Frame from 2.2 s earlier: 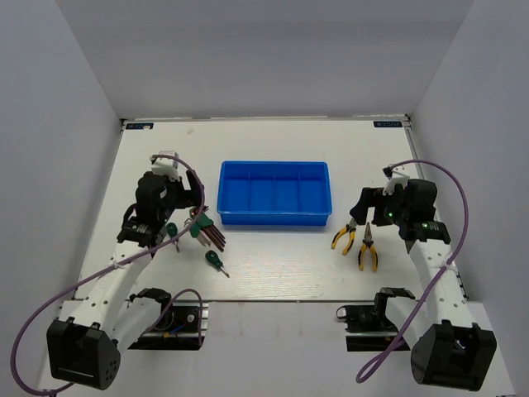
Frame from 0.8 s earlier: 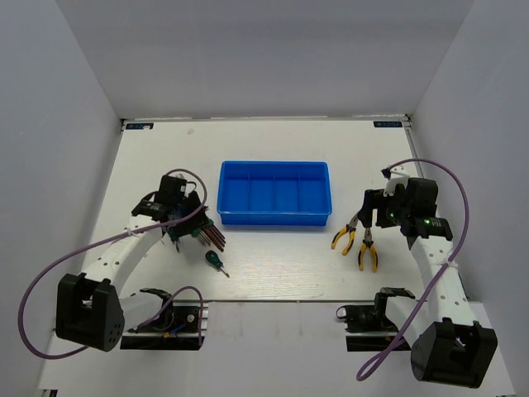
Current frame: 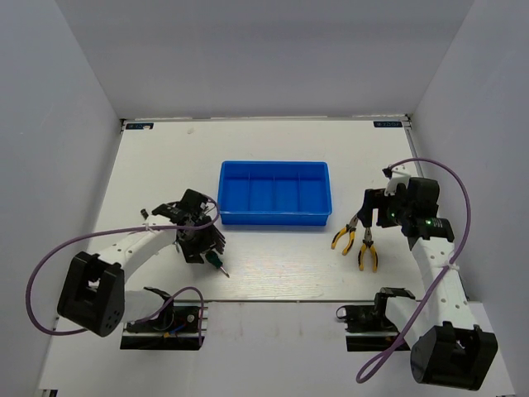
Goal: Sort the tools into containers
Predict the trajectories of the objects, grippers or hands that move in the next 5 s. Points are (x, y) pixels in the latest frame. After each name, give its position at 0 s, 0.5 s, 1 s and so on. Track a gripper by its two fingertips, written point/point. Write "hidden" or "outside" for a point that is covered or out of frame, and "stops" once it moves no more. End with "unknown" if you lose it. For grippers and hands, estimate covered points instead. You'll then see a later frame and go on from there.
stubby green screwdriver: (216, 262) (216, 264) (215, 262) (232, 208) (244, 175) (234, 187) (228, 200) stops
stubby green screwdriver: (173, 234) (173, 234) (173, 234) (173, 234) (173, 234) (173, 234) (173, 234) (173, 234) (173, 234) (173, 234) (179, 221)
robot's left gripper: (204, 261)/(221, 253) (206, 270)/(221, 262) (208, 264)/(218, 259) (228, 191)/(238, 189) (236, 174)/(245, 176) (225, 185)/(237, 189) (228, 174)/(228, 174) (171, 221)/(189, 214) (165, 234)/(181, 226) (168, 236)/(181, 229) (168, 229)/(178, 224)

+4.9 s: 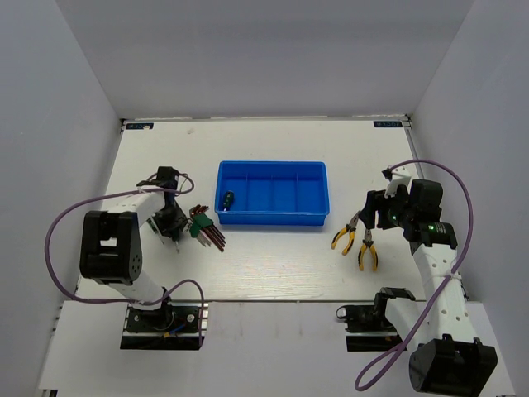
stubby green screwdriver: (174, 234) (194, 178) (227, 178) (237, 191) (241, 195) stops
yellow-handled pliers: (368, 249) (368, 249) (368, 249) (368, 249) (368, 249) (368, 249) (368, 249) (369, 249) (341, 200) (274, 170) (257, 180)
robot's left gripper: (170, 235)/(180, 230) (193, 174)/(203, 171) (228, 177)/(238, 176) (227, 179)/(242, 178) (225, 169)/(230, 170) (185, 203)/(210, 203) (184, 198)/(210, 197) stops
robot's right gripper: (360, 214)/(378, 211) (368, 216)/(368, 216) (367, 217)/(367, 217) (361, 219)/(374, 216) (369, 223)/(369, 223) (369, 245)/(380, 244) (374, 259)/(381, 257) (378, 257)/(379, 257) (351, 209)/(352, 208) (278, 174)/(279, 173) (263, 189)/(265, 188)

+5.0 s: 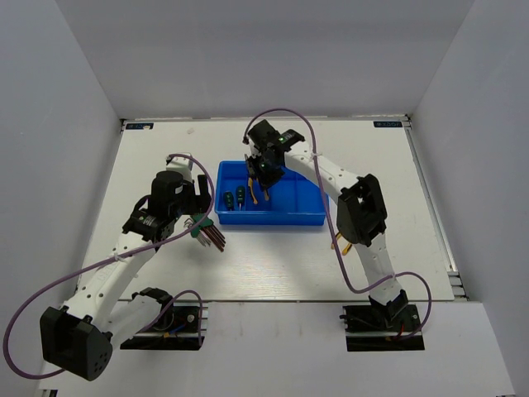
yellow-handled pliers: (255, 181) (259, 192) (257, 197) stops
yellow-handled pliers: (347, 234) (347, 234) (347, 234) (347, 234) (347, 234) (346, 235) (350, 227) (322, 200) (276, 179) (257, 179) (257, 187)
robot's left gripper: (184, 196)/(209, 196) (184, 196)/(209, 196) (185, 196)/(208, 196) (187, 197)/(210, 198) (188, 197)/(211, 198) (188, 197)/(211, 198) (188, 197)/(211, 198) (188, 197)/(211, 198) (183, 197)/(206, 197) (186, 211)/(204, 207) (192, 227)/(205, 220)
robot's right gripper: (263, 189)/(265, 188) (258, 191)/(266, 187) (285, 190)/(285, 190) (359, 208)/(359, 208) (349, 241)/(360, 240) (346, 243)/(355, 243) (355, 242)/(357, 242) (340, 208)/(342, 207) (265, 174)/(266, 173) (261, 182)/(264, 180) (266, 183)/(266, 183)

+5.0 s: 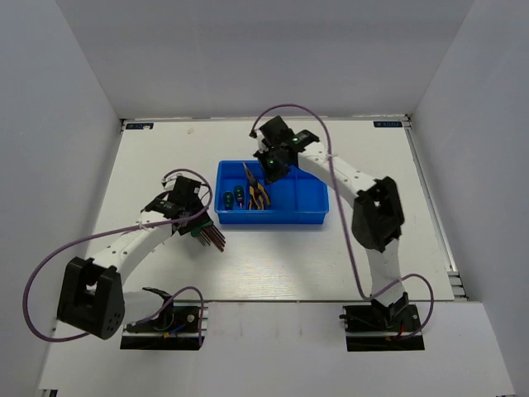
hex key set in green holder: (204, 227) (207, 227) (206, 226) (206, 226) (206, 226) (206, 226) (206, 226) (206, 226) (203, 228) (199, 230) (193, 232)
robot's left gripper: (192, 227)/(205, 220) (194, 242)/(210, 233) (194, 232)/(211, 221) (190, 235)/(210, 218) (185, 225)/(202, 206) (180, 217)/(198, 200) (183, 220)/(202, 205) (184, 224)/(204, 212) (188, 221)/(200, 214) (179, 227)/(190, 221) (177, 213)/(185, 209)
robot's right gripper: (266, 183)/(266, 183) (313, 203)/(326, 195) (323, 213)/(336, 207) (326, 210)/(340, 204) (330, 210)/(344, 206) (332, 208)/(346, 205) (334, 208)/(347, 204) (335, 207)/(348, 204) stops

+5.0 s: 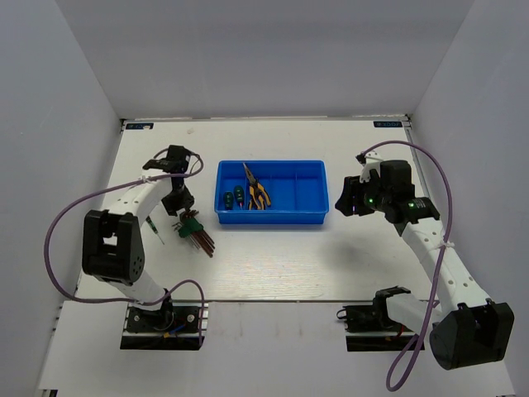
robot's left gripper: (176, 214)/(185, 210) (182, 211)/(182, 211) (182, 234)/(203, 224) (195, 243)/(214, 231) (200, 254)/(215, 242) (203, 252)/(215, 242) (202, 259)/(217, 246) (205, 258)/(219, 243) (207, 253)/(217, 239) (209, 248)/(214, 242) (206, 252)/(208, 248)

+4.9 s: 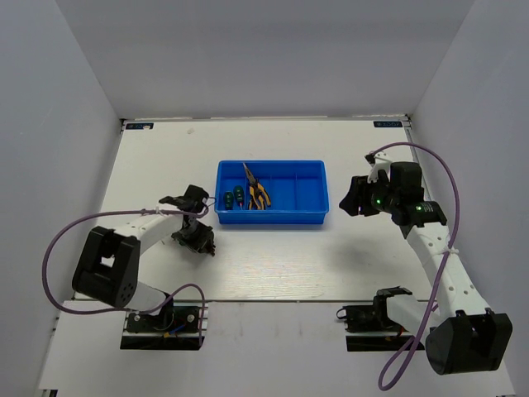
robot's left gripper: (207, 251)/(210, 246) (197, 263)/(206, 252) (197, 260)/(207, 247) (198, 258)/(208, 245) (199, 256)/(210, 244) (200, 257)/(210, 245) (201, 257)/(208, 248) (202, 257)/(209, 248) (202, 256)/(209, 248) (195, 255)/(202, 248) (198, 251)/(198, 251)

